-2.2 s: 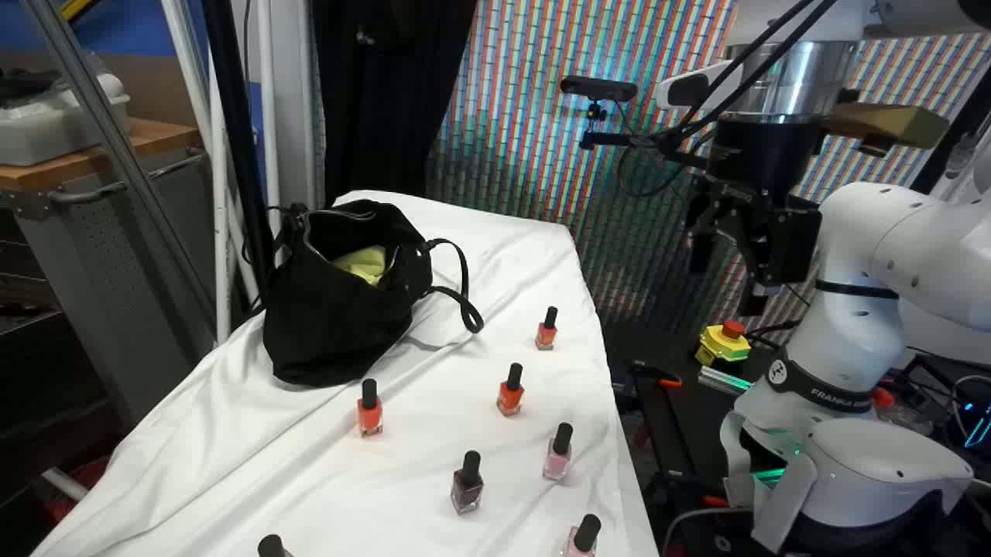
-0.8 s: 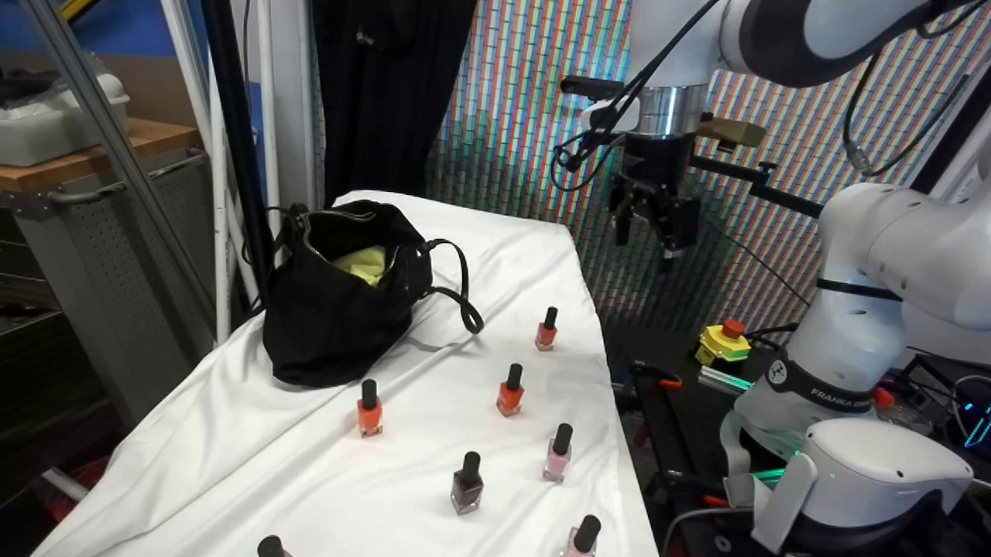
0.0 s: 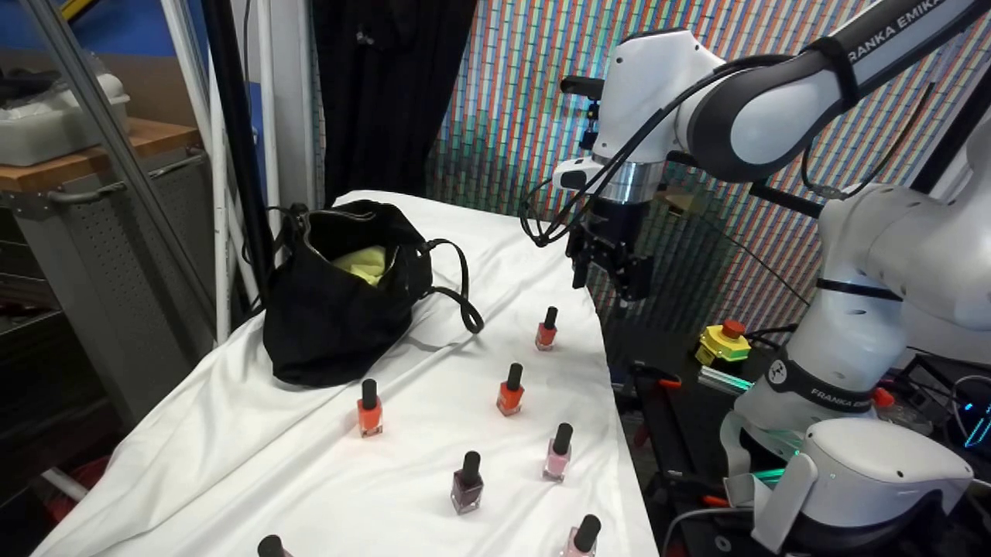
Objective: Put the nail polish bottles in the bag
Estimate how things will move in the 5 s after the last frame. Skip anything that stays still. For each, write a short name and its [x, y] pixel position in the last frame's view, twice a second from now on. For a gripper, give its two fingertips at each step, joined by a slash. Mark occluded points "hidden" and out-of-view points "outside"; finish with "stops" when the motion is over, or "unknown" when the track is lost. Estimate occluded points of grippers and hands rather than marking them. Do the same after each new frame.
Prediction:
gripper: [579, 286]/[616, 315] [567, 301]/[603, 329] [556, 310]/[589, 339] [551, 308]/[582, 337] [550, 309]/[583, 339] [549, 308]/[583, 337] [549, 301]/[582, 331] [550, 302]/[582, 331] [544, 308]/[575, 337] [538, 314]/[565, 344] [536, 317]/[560, 347]

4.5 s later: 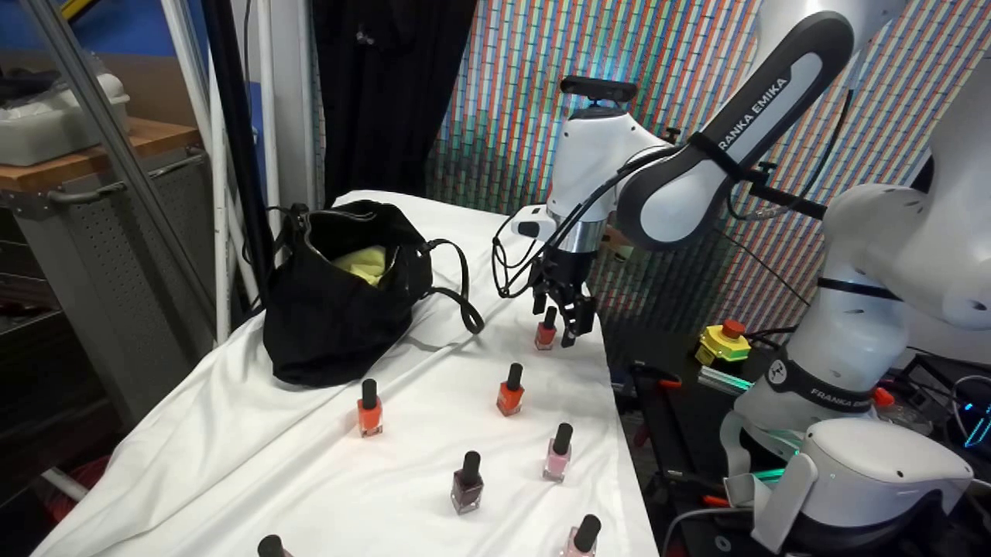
red nail polish bottle: [547, 330] [546, 330] [546, 330] [545, 330] [545, 330] [545, 330] [545, 330] [544, 329] [543, 328] [537, 314] [511, 276]
gripper: [538, 314]/[566, 344] [535, 317]/[560, 347] [533, 322]/[557, 352] [530, 321]/[552, 352] [531, 320]/[552, 351] [531, 321]/[551, 352] [531, 321]/[551, 352] [533, 327]/[548, 351] [536, 334]/[545, 348] [537, 326]/[545, 340] [508, 280]/[514, 295]

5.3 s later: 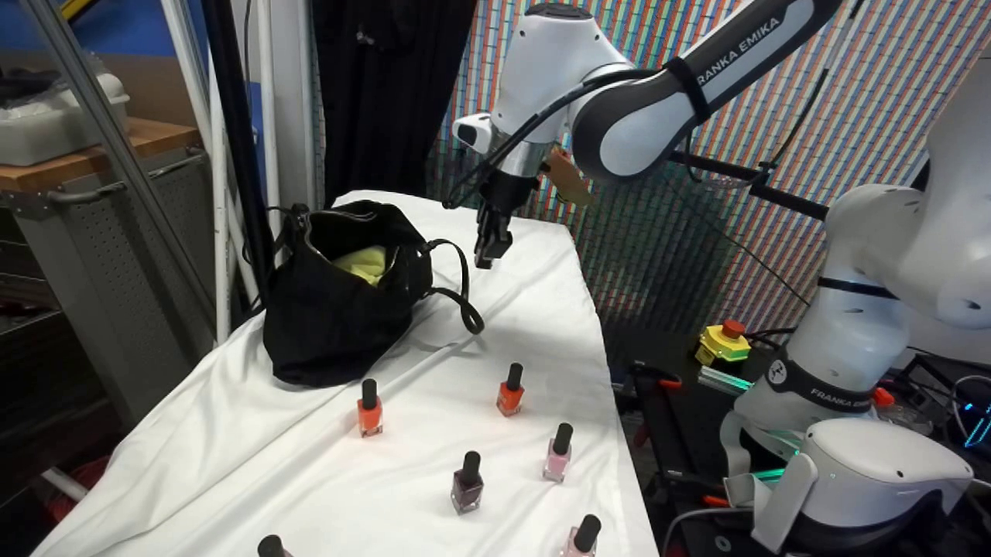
red nail polish bottle: [486, 249] [421, 230] [379, 242] hidden hidden hidden hidden hidden hidden hidden hidden
gripper: [479, 252]/[483, 267] [416, 232]/[414, 247] [371, 242]/[365, 259] [368, 232]/[356, 264] [398, 242]/[391, 278] [463, 269]/[466, 309] [510, 316]/[525, 361] [527, 339]/[548, 386] [522, 343]/[548, 390] [513, 355]/[541, 401] [507, 365]/[535, 411]

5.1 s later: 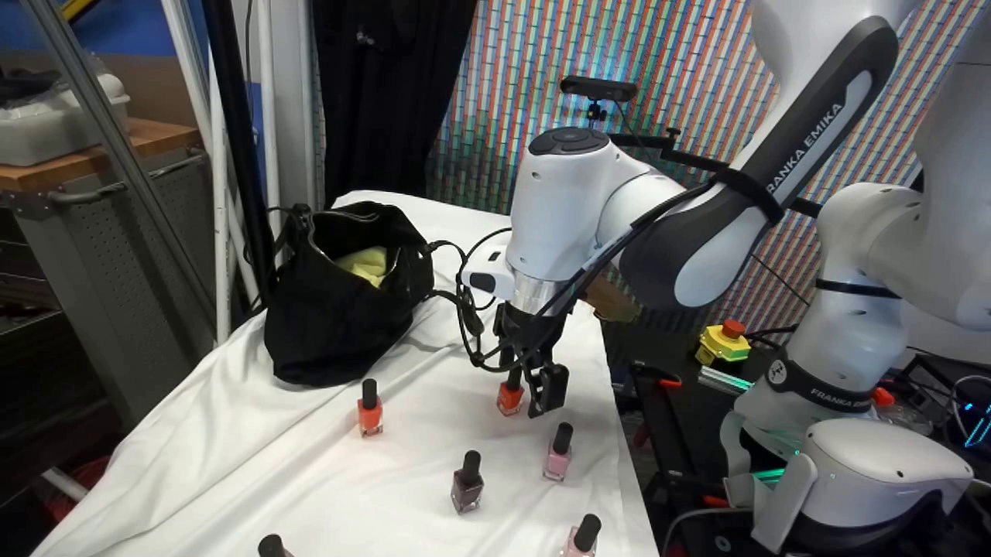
orange nail polish bottle: [511, 391] [511, 391] [511, 391] [509, 391] [508, 390] [508, 390] [506, 388] [503, 385] [488, 351] [464, 297] [428, 244]
gripper: [505, 367]/[534, 412] [502, 371]/[531, 416] [500, 375]/[530, 419] [492, 374]/[523, 418] [488, 369]/[518, 413] [487, 368]/[518, 412] [490, 377]/[512, 409] [494, 386]/[508, 405] [487, 361]/[499, 380] [459, 294]/[466, 314] [427, 239]/[423, 256]

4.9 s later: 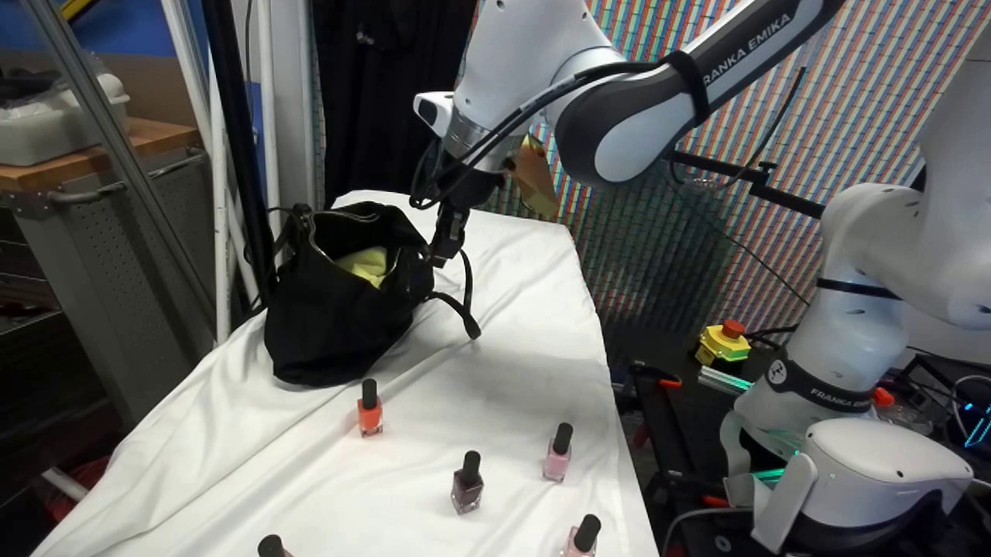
orange nail polish bottle: [440, 248] [396, 233] [381, 249] [382, 267] [382, 276] stops
gripper: [436, 248]/[435, 266] [400, 236]/[392, 251] [384, 240]/[368, 261] [391, 231]/[367, 265] [436, 232]/[419, 269] [487, 260]/[481, 302] [519, 312]/[523, 361] [545, 347]/[556, 402] [553, 372]/[570, 431] [553, 387]/[571, 446] [549, 410]/[567, 471]

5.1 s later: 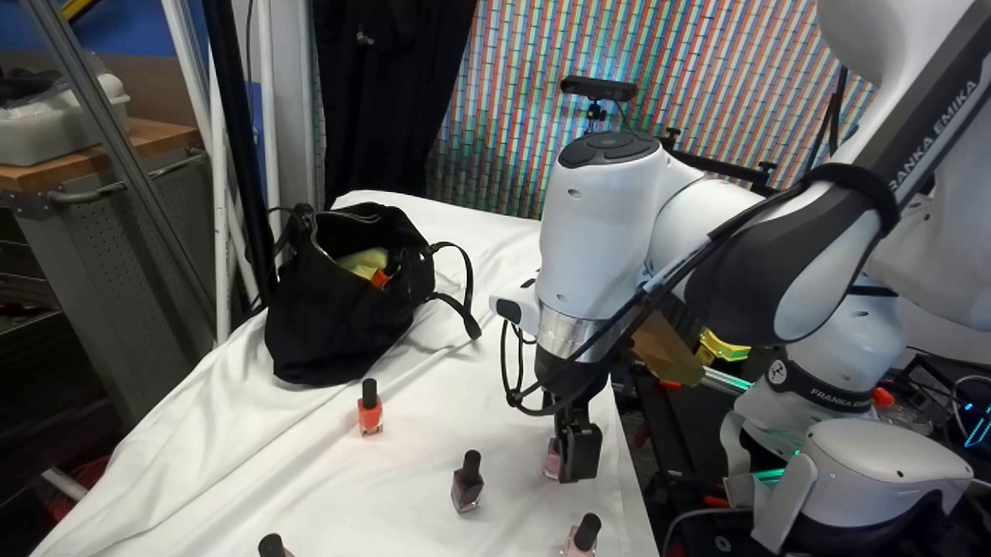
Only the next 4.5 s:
gripper: [548, 414]/[567, 476] [548, 428]/[566, 492] [555, 431]/[572, 495] [548, 432]/[562, 495] [537, 420]/[549, 481] [536, 419]/[546, 479] [540, 420]/[552, 481] [546, 426]/[561, 489] stops

